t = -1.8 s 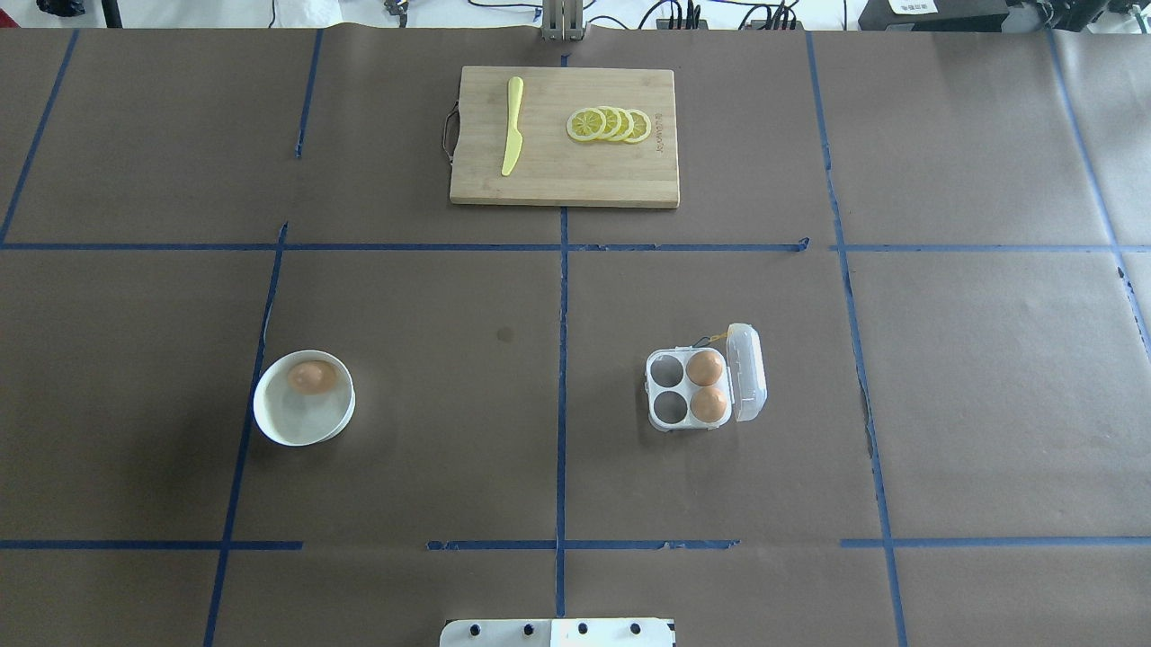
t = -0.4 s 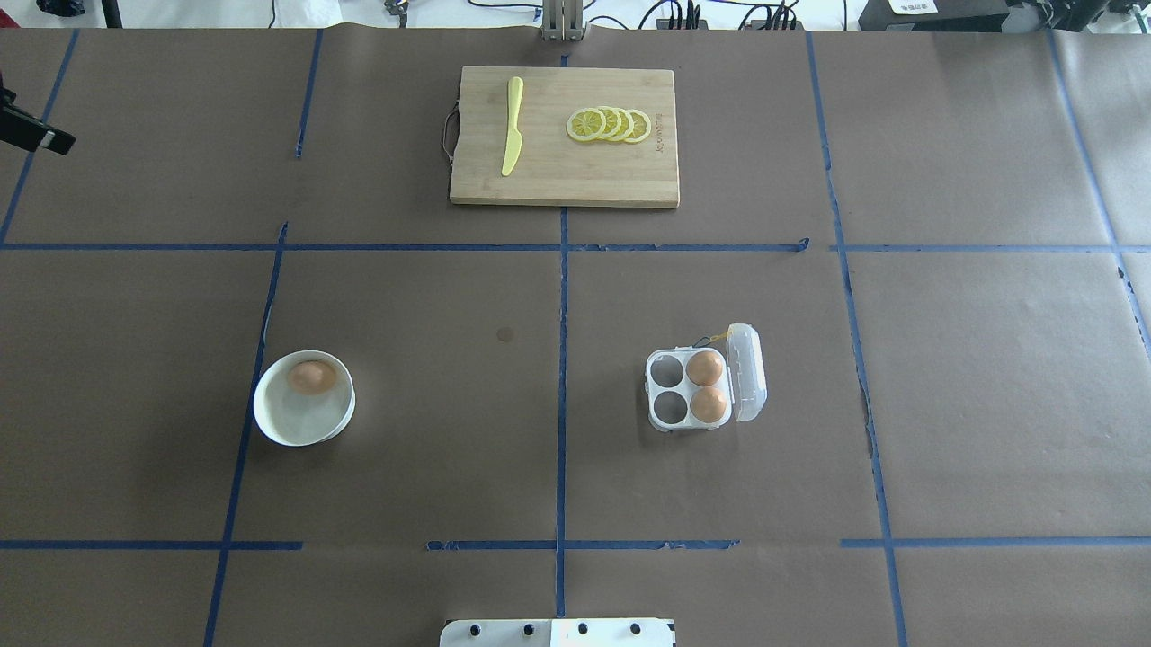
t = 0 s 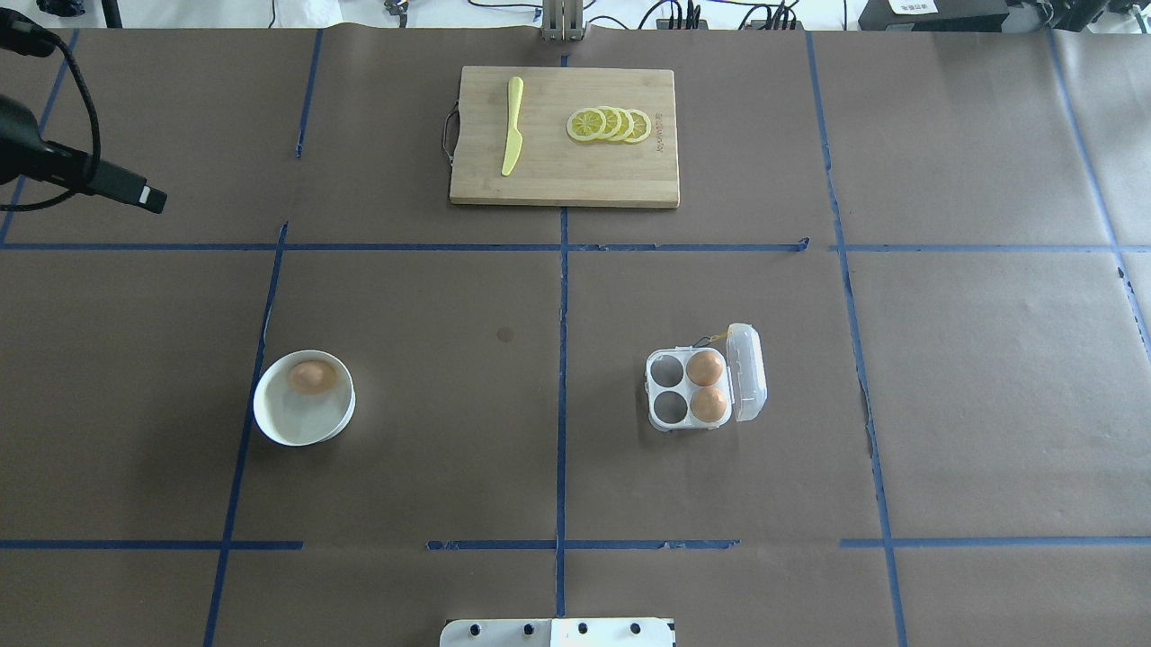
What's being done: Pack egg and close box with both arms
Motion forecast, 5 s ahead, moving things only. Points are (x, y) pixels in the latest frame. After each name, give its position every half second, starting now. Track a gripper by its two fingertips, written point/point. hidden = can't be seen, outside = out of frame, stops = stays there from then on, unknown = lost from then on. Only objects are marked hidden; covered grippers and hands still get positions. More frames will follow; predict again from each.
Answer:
robot's left gripper: (102, 189)/(164, 206) (210, 308)/(279, 298) (258, 372)/(324, 360) (260, 382)/(324, 370) (272, 387)/(335, 376) (278, 388)/(340, 377) (281, 387)/(343, 376) (283, 387)/(341, 377) (290, 385)/(335, 377) (285, 384)/(331, 377) (257, 398)/(306, 390)

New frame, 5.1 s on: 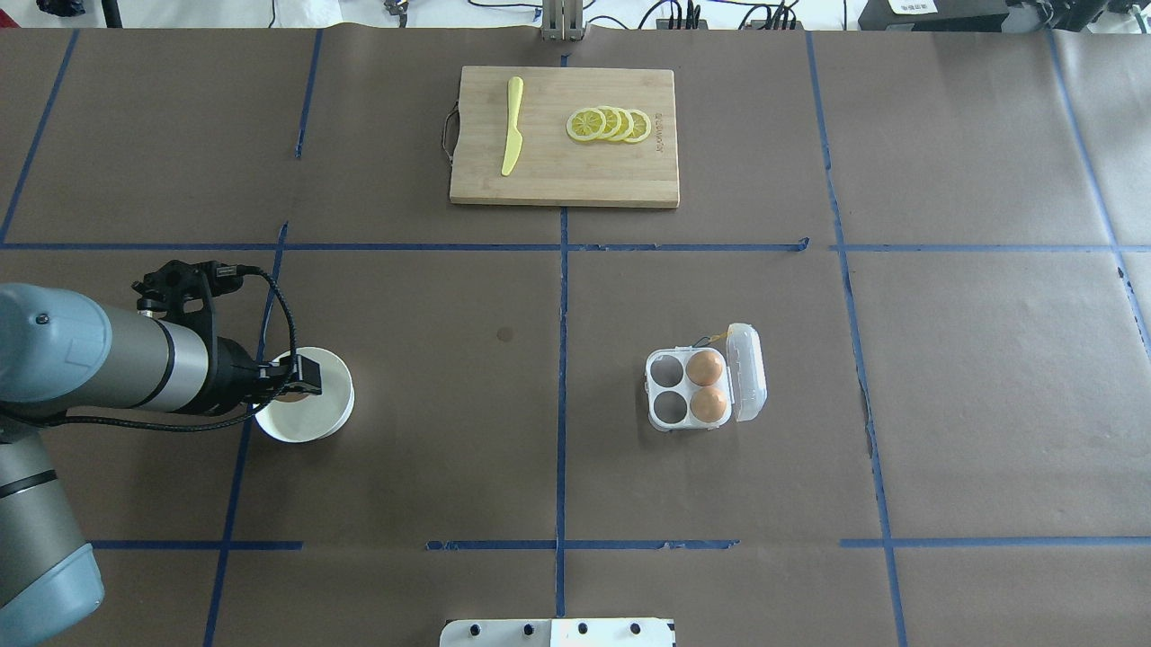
brown egg: (291, 385) (486, 357) (555, 367) (609, 382) (664, 397) stops
robot's left gripper: (271, 394)/(319, 386) (460, 362)/(504, 347) (602, 391)/(642, 371) (660, 392)/(698, 373) (657, 403)/(704, 381) (649, 395)/(707, 369) (566, 338)/(630, 316) (422, 253)/(496, 242) (233, 178)/(313, 188) (95, 108)/(178, 140) (60, 88)/(143, 126)
robot's right gripper: outside outside outside outside outside outside outside (1074, 256)/(1138, 266) (878, 323)/(931, 337) (803, 380)/(816, 384) (711, 388)/(711, 388)

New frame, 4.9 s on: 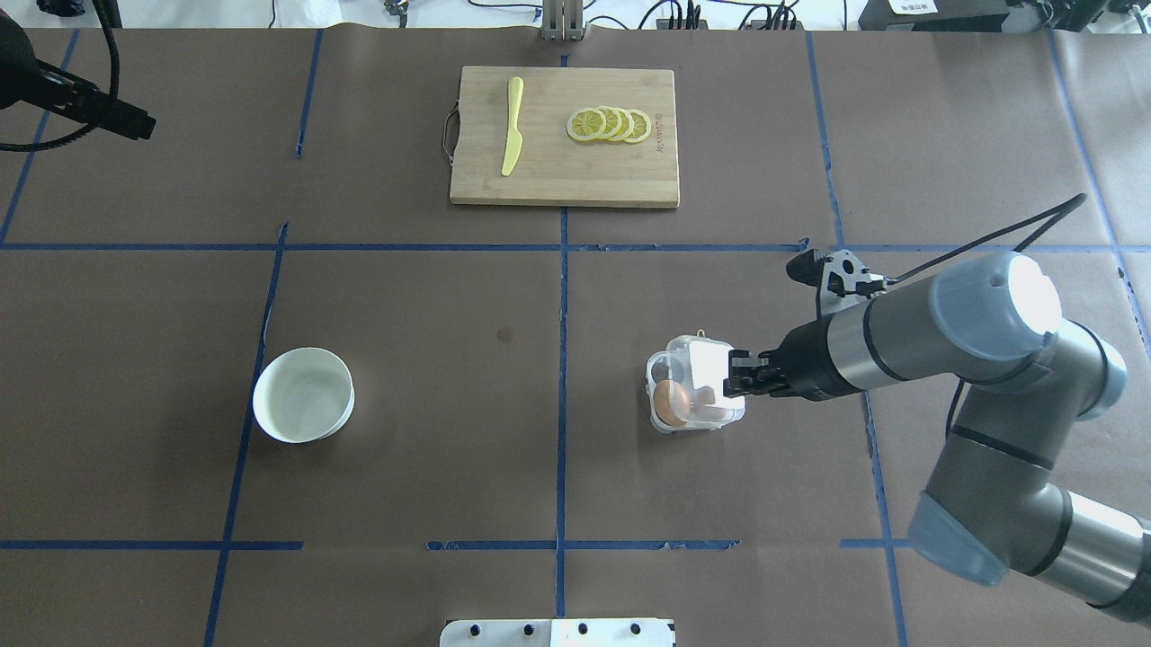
robot's left gripper: (63, 89)/(146, 127) (42, 90)/(124, 129) outside/(21, 159) outside outside outside outside outside outside outside outside
robot's right gripper: (725, 390)/(725, 390) (630, 367)/(631, 367) (661, 280)/(707, 289) (832, 200)/(908, 185) (1119, 197)/outside outside outside outside outside stops

